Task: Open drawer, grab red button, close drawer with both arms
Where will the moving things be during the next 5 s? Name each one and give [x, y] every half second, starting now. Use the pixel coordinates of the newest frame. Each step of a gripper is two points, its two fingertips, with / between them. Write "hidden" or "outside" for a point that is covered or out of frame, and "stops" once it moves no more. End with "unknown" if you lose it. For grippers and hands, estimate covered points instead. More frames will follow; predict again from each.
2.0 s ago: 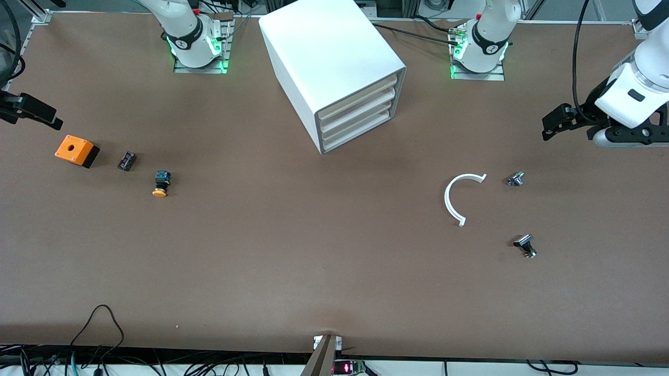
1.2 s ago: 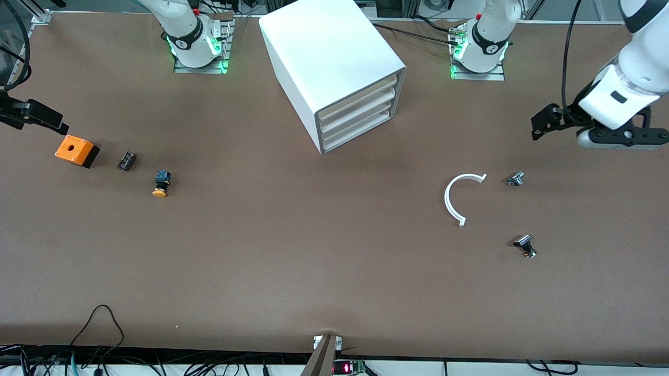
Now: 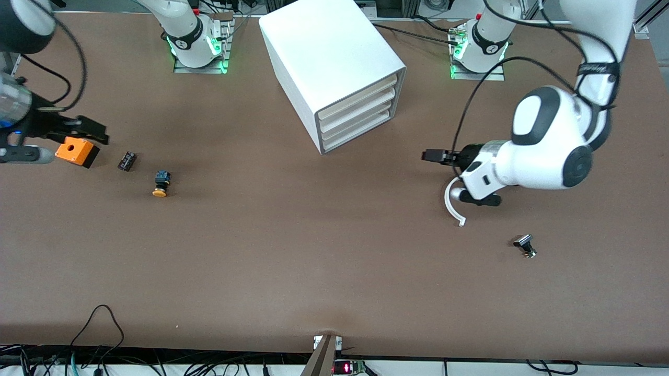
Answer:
white drawer: [343, 79] [343, 79] [343, 79] [343, 79] [343, 79] [365, 119] [372, 133] stops
red push button: hidden hidden hidden hidden hidden [366, 136] [373, 149] stops
robot's left gripper: [421, 156]/[447, 161] [378, 136]/[398, 139] [363, 108]/[383, 114] [362, 101]/[377, 105] [364, 102]/[372, 105] [390, 140]/[398, 142] [394, 159]/[411, 163] [439, 183]/[461, 186] [508, 167]/[540, 176] [552, 160]/[591, 167] [565, 151]/[606, 158]
robot's right gripper: [68, 140]/[108, 141] [143, 138]/[182, 129] [153, 141]/[192, 130] [165, 147]/[201, 131] [188, 166]/[215, 141] [209, 167]/[231, 141] [254, 172]/[270, 142] [323, 164]/[330, 132] [358, 170]/[359, 139] [368, 166]/[366, 138] [367, 165]/[364, 137]

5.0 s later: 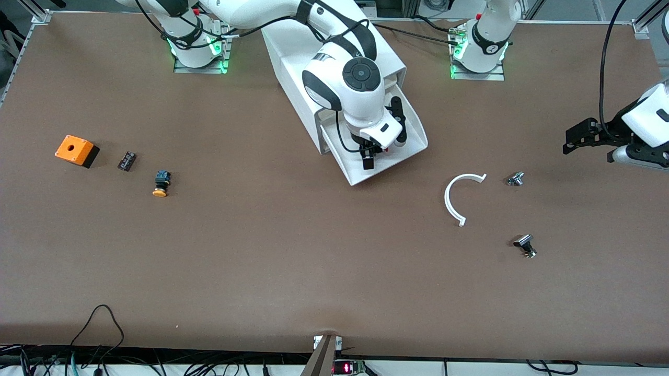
white drawer: [372, 133] [372, 133] [372, 133] [372, 133] [372, 133] [372, 133] [372, 133] [372, 133] [371, 131] [349, 90] [344, 82]
red push button: [373, 149] [373, 149] [374, 149] [374, 150] [333, 176] [268, 206] [240, 206] [222, 207] stops
robot's left gripper: [565, 151]/[606, 158] [562, 150]/[603, 158] [562, 149]/[602, 157] [562, 149]/[602, 157] [562, 149]/[602, 157] [532, 155]/[569, 165] [477, 178]/[511, 183] [417, 187]/[445, 184] [392, 169]/[419, 164] [366, 126]/[394, 126] [364, 115]/[392, 117]
robot's right gripper: [367, 165]/[364, 137] [365, 165]/[362, 138] [367, 158]/[365, 145] [370, 156]/[370, 144] [318, 187]/[324, 174] [233, 210]/[244, 201] [210, 213]/[220, 204] [207, 210]/[221, 199] [187, 218]/[213, 202] [160, 216]/[191, 207] [98, 175]/[135, 180]

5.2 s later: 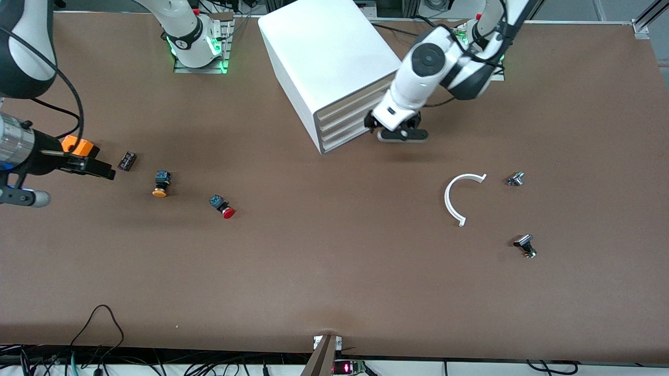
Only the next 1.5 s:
robot's left gripper: [371, 130]/[400, 131] [424, 170]/[454, 171] [508, 161]/[545, 167] [532, 150]/[573, 156]
robot's right gripper: [76, 169]/[113, 175] [54, 162]/[94, 170] [13, 140]/[56, 148] [21, 138]/[62, 145]

